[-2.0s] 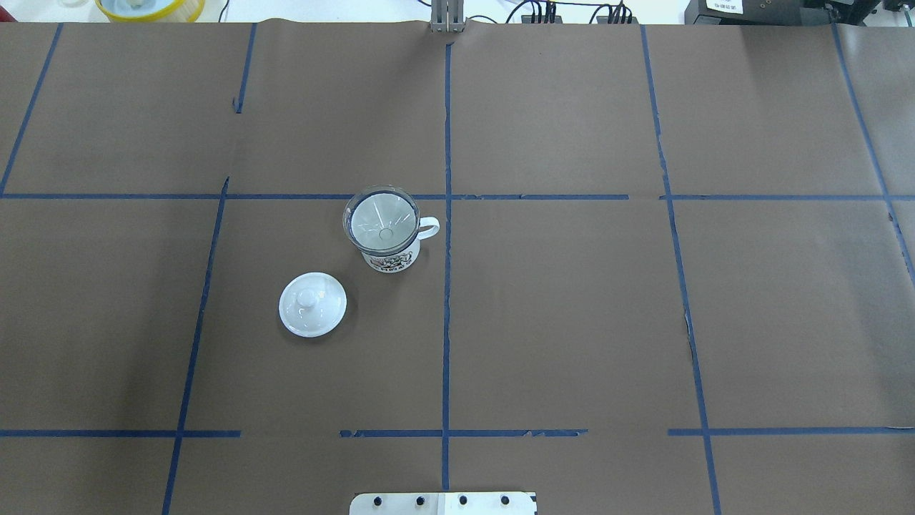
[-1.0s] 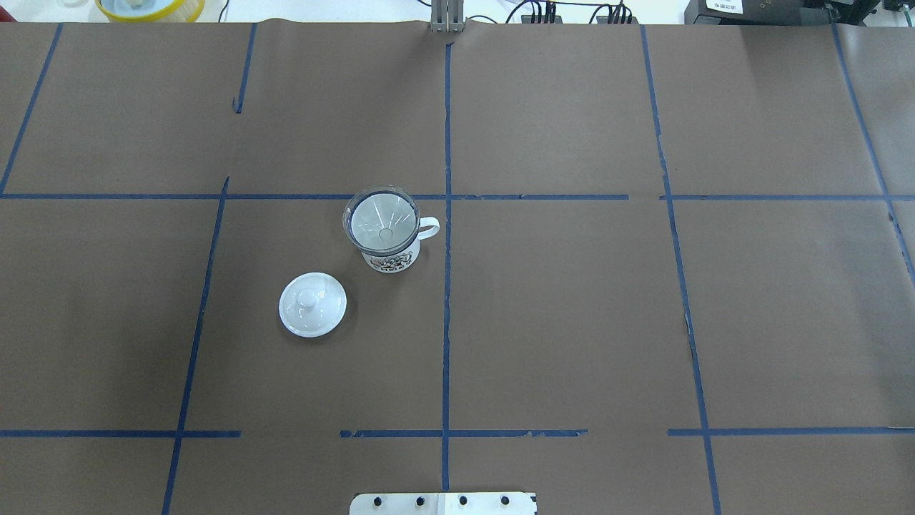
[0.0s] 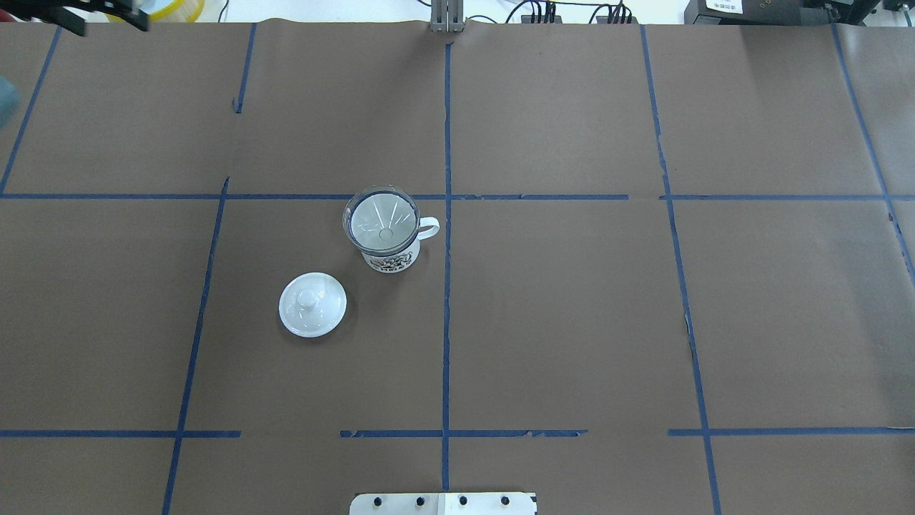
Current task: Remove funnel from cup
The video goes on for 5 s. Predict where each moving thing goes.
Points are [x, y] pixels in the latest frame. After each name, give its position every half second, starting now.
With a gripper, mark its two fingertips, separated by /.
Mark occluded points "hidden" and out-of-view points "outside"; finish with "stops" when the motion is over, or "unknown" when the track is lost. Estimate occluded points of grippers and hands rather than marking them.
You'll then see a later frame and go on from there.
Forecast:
clear funnel: [382, 222] [382, 222] [382, 222] [382, 222] [382, 222] [382, 222] [379, 211] [369, 172] [357, 122] [336, 98] [312, 84]
robot's left gripper: [92, 32]/[150, 28] [305, 115]/[366, 97] [377, 174]/[433, 156] [386, 205]/[438, 190] [403, 210]/[422, 205] [411, 206]/[414, 205] [411, 199]/[414, 198] [397, 175]/[399, 175] [385, 101]/[388, 100] [367, 39]/[369, 36] [325, 51]/[326, 49]

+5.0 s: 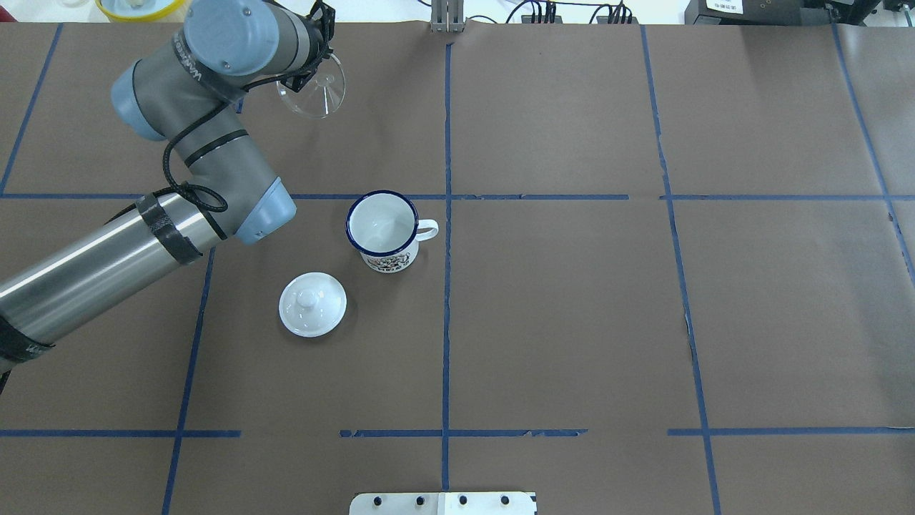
clear funnel: [312, 84] [314, 100] [318, 112] stops
robot's left gripper: [325, 51]/[326, 49] [322, 70]/[323, 68] [326, 81]/[327, 79] [327, 90]/[329, 86] [330, 109]/[356, 70] [296, 155]/[351, 131] [269, 211]/[332, 198] [278, 266]/[333, 258] [275, 274]/[329, 269] [280, 283]/[334, 280] [290, 296]/[335, 294]

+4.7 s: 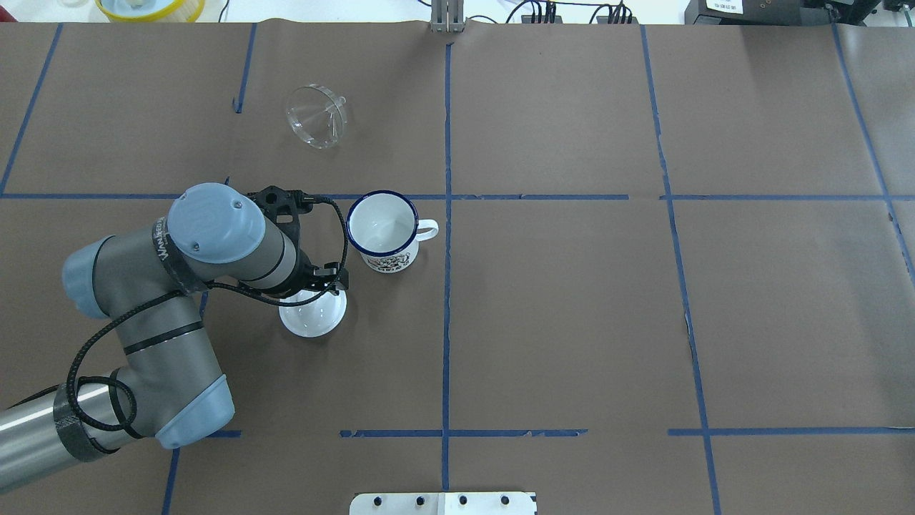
white lid with knob: [312, 305] [312, 305] [312, 305] [312, 305] [315, 298] [324, 278] [351, 214] [374, 187] [376, 192] [381, 210] [378, 220]
robot's left gripper: [285, 291]/[336, 289] [293, 296]/[333, 294] [291, 298]/[326, 296] [295, 298]/[323, 296] [295, 298]/[317, 296] [307, 270]/[332, 268] [338, 198]/[363, 193] [359, 178]/[381, 174] [361, 182]/[383, 178] [363, 199]/[386, 195] [366, 212]/[389, 208]

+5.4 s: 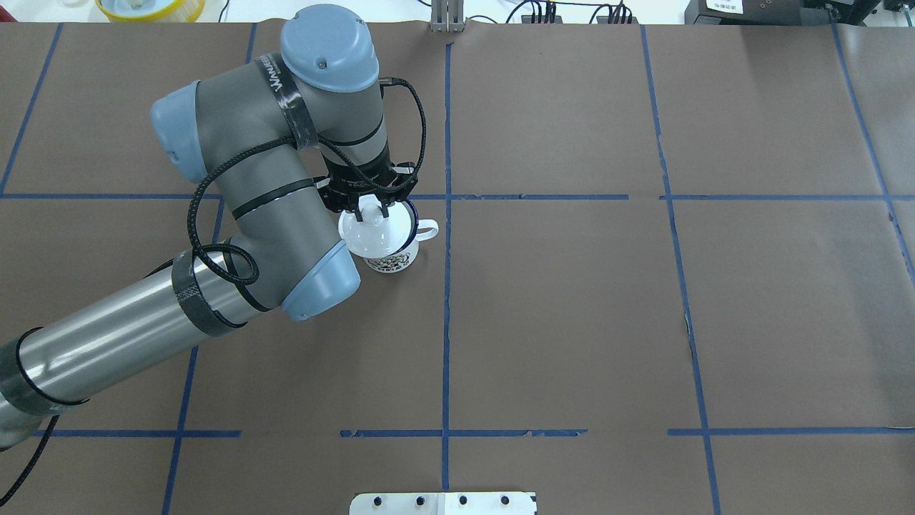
robot's left gripper: [361, 216]/[383, 212] [366, 216]/[388, 212] [369, 217]/[391, 213] [368, 217]/[390, 213] [367, 210]/[389, 206] [368, 208]/[390, 203] [367, 207]/[393, 200] [320, 180]/[381, 171] [126, 90]/[191, 100] outside outside

